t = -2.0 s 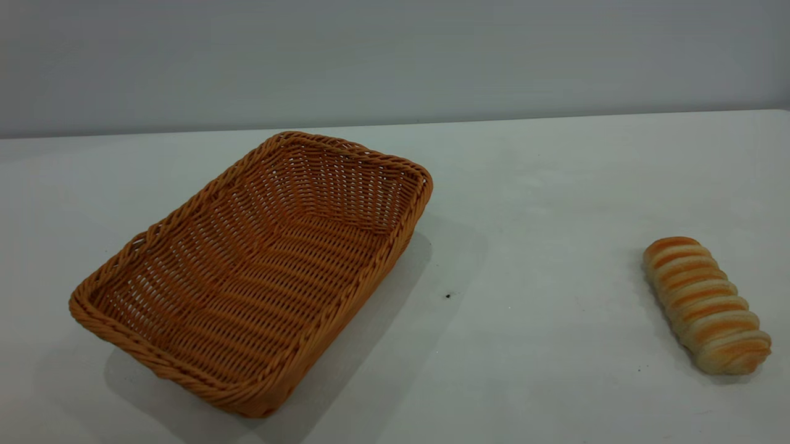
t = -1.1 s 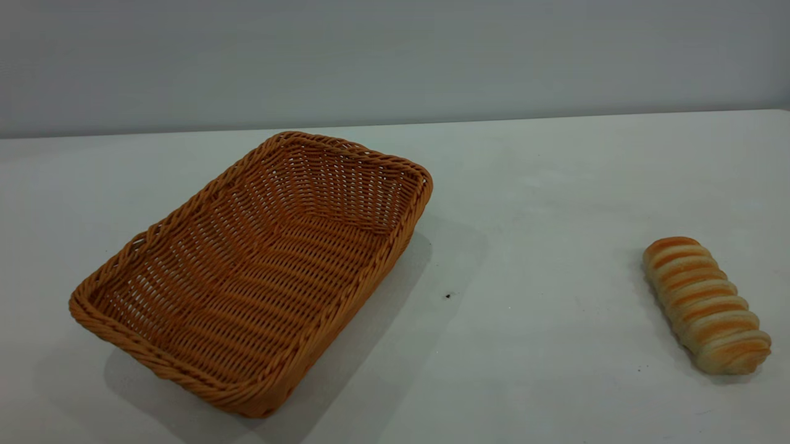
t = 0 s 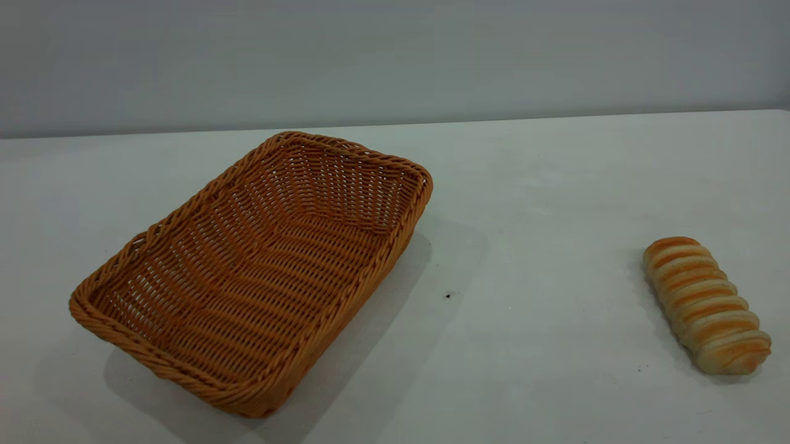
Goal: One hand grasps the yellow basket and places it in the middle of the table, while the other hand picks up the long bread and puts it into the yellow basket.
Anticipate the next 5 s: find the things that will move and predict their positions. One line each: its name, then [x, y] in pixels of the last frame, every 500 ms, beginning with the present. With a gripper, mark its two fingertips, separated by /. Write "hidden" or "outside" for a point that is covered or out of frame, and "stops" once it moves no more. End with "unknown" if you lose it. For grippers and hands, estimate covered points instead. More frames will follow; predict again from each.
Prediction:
woven yellow-brown basket: [253, 273] [253, 273] [253, 273] [253, 273] [253, 273] [253, 273] [253, 273] [253, 273] [258, 270] [286, 266] [303, 251]
robot's left gripper: outside outside outside outside outside/[67, 259] [71, 290]/[134, 253] [78, 331]/[145, 288] [93, 358]/[156, 314] [120, 357]/[174, 313] [149, 321]/[159, 312] [149, 289]/[160, 280]

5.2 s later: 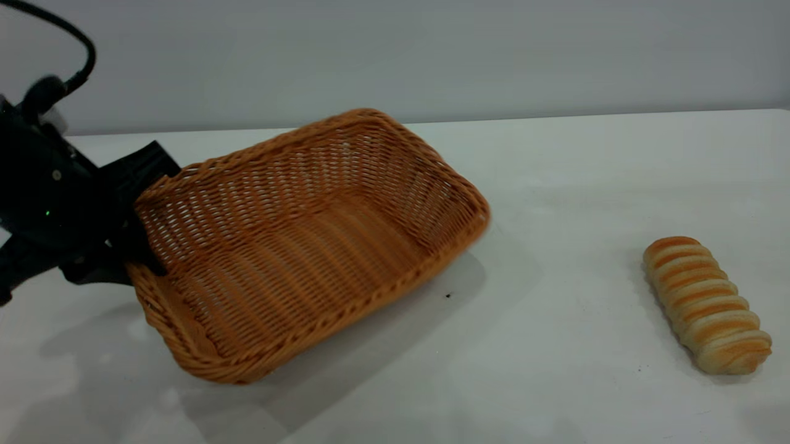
woven yellow-brown basket: [305, 244] [348, 258] [372, 286] [395, 288] stops
long ridged bread: [706, 306] [706, 306] [706, 306] [706, 306] [706, 306] [706, 306] [706, 306] [706, 306] [707, 307] [707, 308] [711, 271]
robot's left gripper: [150, 275]/[161, 266] [177, 239]/[189, 234] [211, 256]/[222, 253] [236, 255]/[250, 252] [214, 252]/[272, 237] [200, 173]/[253, 162] [177, 88]/[233, 74] [166, 54]/[222, 39] stops
robot's right gripper: outside outside outside outside outside outside [746, 223]/outside [695, 269]/[757, 264] [673, 284]/[730, 279] [667, 322]/[722, 317] [685, 326]/[712, 322]

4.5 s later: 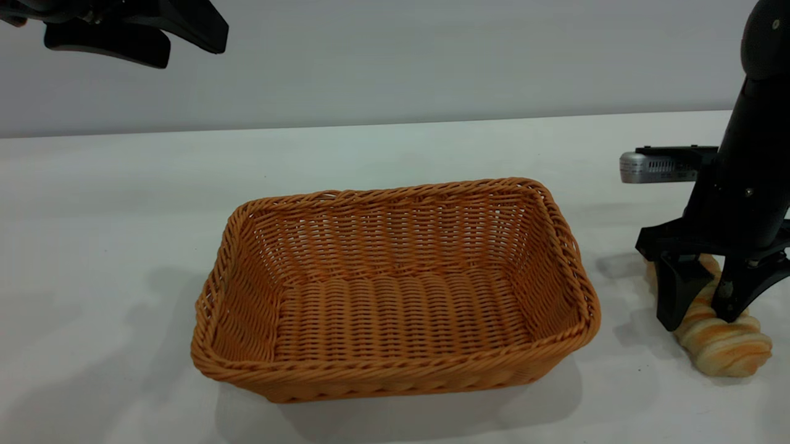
long ridged bread: [707, 308] [711, 269] [715, 230] [718, 190] [634, 138] [515, 172] [458, 253] [433, 313] stops
robot's left gripper: [167, 56]/[223, 42] [167, 58]/[223, 44] [168, 58]/[224, 45] [168, 59]/[224, 45] [167, 58]/[224, 44] [160, 38]/[217, 24] outside outside outside outside outside
robot's right gripper: [667, 322]/[721, 317] [687, 326]/[711, 322] [710, 302]/[713, 302] [723, 199]/[726, 199] [663, 123]/[666, 122] [487, 180]/[490, 179] [462, 248]/[467, 246] [431, 247]/[463, 236] [468, 224]/[498, 212] [549, 74]/[580, 65] outside

